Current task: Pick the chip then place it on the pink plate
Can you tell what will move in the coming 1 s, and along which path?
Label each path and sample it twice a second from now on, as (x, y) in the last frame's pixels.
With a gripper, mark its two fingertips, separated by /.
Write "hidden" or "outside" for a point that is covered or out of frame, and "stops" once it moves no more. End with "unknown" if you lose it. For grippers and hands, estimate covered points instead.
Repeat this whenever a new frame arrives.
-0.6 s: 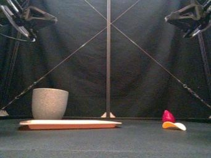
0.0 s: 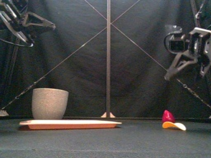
left gripper: (55, 26)/(54, 28) (53, 32)/(52, 34) (53, 36)/(51, 38)
right gripper: (166, 79)/(196, 81) (174, 104)/(188, 115) (166, 116)/(176, 125)

